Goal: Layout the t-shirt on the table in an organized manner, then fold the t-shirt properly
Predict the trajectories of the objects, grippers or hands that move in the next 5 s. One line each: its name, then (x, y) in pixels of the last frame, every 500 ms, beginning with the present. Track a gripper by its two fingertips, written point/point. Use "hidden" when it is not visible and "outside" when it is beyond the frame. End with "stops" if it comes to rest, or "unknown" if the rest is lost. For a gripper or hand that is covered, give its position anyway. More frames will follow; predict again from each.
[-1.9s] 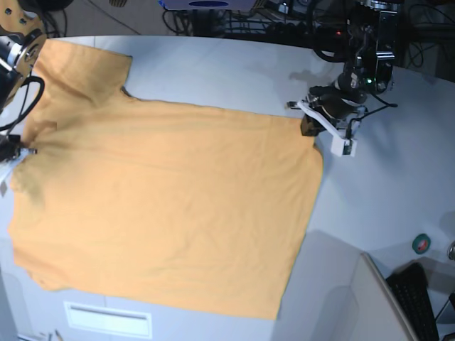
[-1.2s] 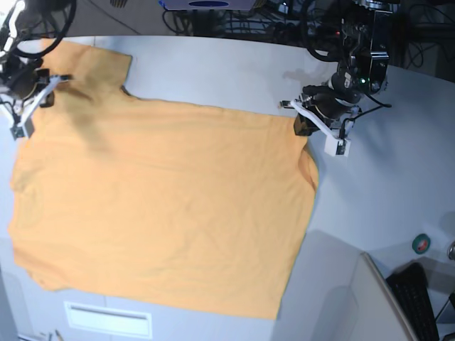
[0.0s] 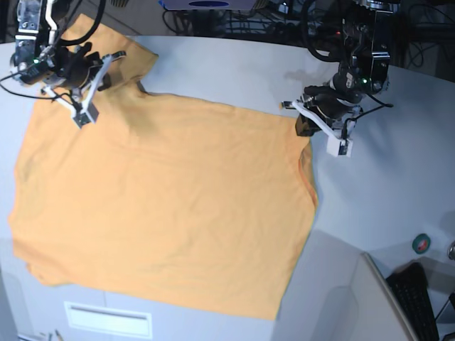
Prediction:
orange t-shirt: (155, 186) (158, 186) (159, 186) (159, 186) (159, 182) (154, 185) (157, 212) (158, 213) (158, 217) stops
robot's left gripper: (301, 132)/(300, 132) (318, 129)/(317, 129) (317, 128)/(316, 128) (318, 128)/(317, 128) (318, 124)/(317, 124) (317, 137)/(316, 137) (330, 169)/(329, 169) (322, 188)/(321, 188) (322, 200)/(321, 200) (320, 209)/(320, 209) (328, 214)/(315, 219)
robot's right gripper: (111, 89)/(111, 89) (70, 113)/(69, 113) (48, 87)/(33, 81) (73, 75)/(59, 71) (53, 72)/(52, 71) (25, 114)/(24, 114) (18, 160)/(17, 160) (32, 180)/(31, 180) (33, 186)/(32, 186) (27, 198)/(27, 198) (36, 199)/(23, 192)

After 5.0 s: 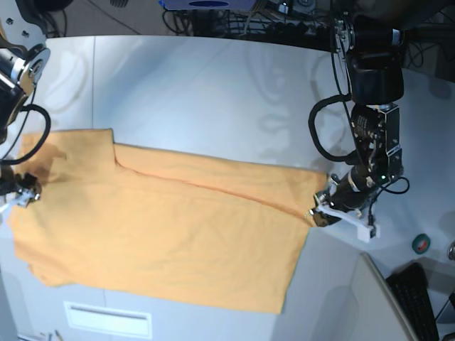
orange t-shirt: (159, 220) (160, 220) (160, 220) (160, 220) (160, 220) (161, 222) (161, 222) (161, 222) (161, 222) (165, 218) (169, 215)
robot's left gripper: (328, 214)/(315, 219) (358, 190)/(346, 195) (352, 172)/(352, 172) (352, 169)/(352, 170) (352, 167)/(352, 167) (352, 165)/(352, 165) (336, 160)/(336, 161) (295, 194)/(295, 194) (304, 184)/(304, 184) (318, 178)/(318, 178) (314, 181)/(313, 181)
robot's right gripper: (36, 199)/(23, 192) (16, 168)/(2, 158) (29, 161)/(12, 150) (22, 154)/(22, 153) (21, 191)/(21, 190) (24, 231)/(24, 231) (22, 232)/(5, 221) (29, 165)/(28, 165) (57, 153)/(57, 153) (39, 153)/(38, 153) (37, 156)/(36, 156)

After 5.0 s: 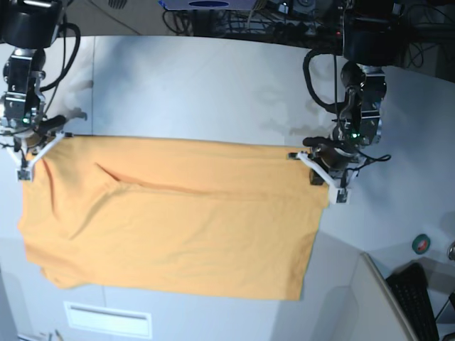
orange t-shirt: (169, 215) (169, 215) (170, 214) (174, 213) (179, 211) stops
robot's left gripper: (314, 181)/(313, 181) (310, 186)/(310, 186) (329, 183)/(329, 183) (332, 182)/(332, 182) (338, 180)/(338, 180) stops
robot's right gripper: (37, 156)/(36, 156) (45, 155)/(45, 155) (33, 151)/(33, 151) (11, 144)/(11, 144) (32, 159)/(31, 159) (37, 138)/(37, 138) (50, 139)/(50, 139) (47, 133)/(47, 133) (22, 125)/(21, 125) (18, 136)/(18, 136) (37, 131)/(37, 131)

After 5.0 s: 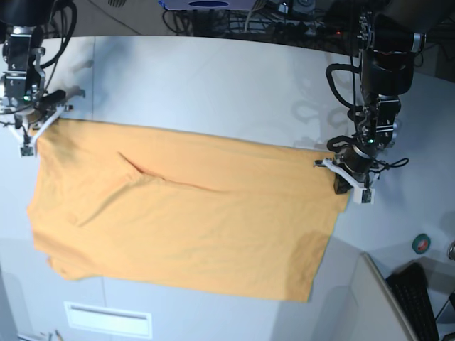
orange t-shirt: (180, 209) (181, 209) (181, 209) (183, 208) (187, 207) (188, 206) stops
robot's left gripper: (341, 179)/(340, 179) (342, 179)/(341, 179) (342, 178)/(342, 178) (344, 177)/(344, 177) (350, 175)/(350, 175) stops
robot's right gripper: (37, 131)/(37, 131) (6, 124)/(6, 124) (22, 142)/(22, 142) (43, 148)/(43, 148) (21, 146)/(21, 146) (58, 110)/(35, 108) (48, 119)/(33, 118) (38, 118)/(37, 118) (27, 117)/(26, 117) (39, 147)/(38, 147) (28, 138)/(27, 138)

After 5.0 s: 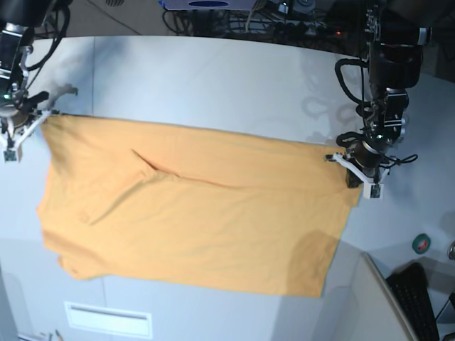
orange t-shirt: (191, 205) (206, 194) (206, 180) (205, 166) (205, 151) (204, 145) (200, 137) (205, 130) stops
robot's left gripper: (351, 174)/(351, 174) (357, 163)/(356, 163) (345, 162)/(345, 162) (347, 149)/(347, 149) (348, 112)/(348, 112) (348, 102)/(347, 102) (347, 101)/(347, 101) (348, 94)/(348, 94) (359, 135)/(359, 135) (398, 129)/(398, 129) (399, 128)/(399, 128)
robot's right gripper: (28, 138)/(27, 138) (31, 150)/(30, 150) (62, 148)/(62, 148) (61, 118)/(60, 118) (52, 91)/(52, 91) (50, 83)/(50, 84) (49, 70)/(48, 70) (40, 83)/(40, 83) (17, 209)/(16, 209) (62, 227)/(42, 219) (66, 213)/(49, 206)

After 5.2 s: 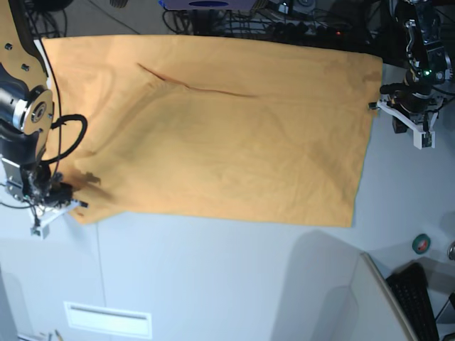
robot's left gripper: (399, 128)/(399, 128) (399, 128)/(399, 128) (398, 124)/(397, 124) (397, 129)/(397, 129) (397, 138)/(396, 138) (395, 133)/(394, 133) (395, 133)/(394, 133) (383, 198)/(367, 202) (358, 202)/(340, 206) (349, 199)/(348, 199) (348, 198)/(347, 198)
robot's right gripper: (64, 210)/(64, 209) (52, 233)/(51, 233) (45, 234)/(45, 234) (55, 226)/(55, 226) (59, 218)/(58, 218) (69, 186)/(69, 186) (58, 191)/(58, 191) stops

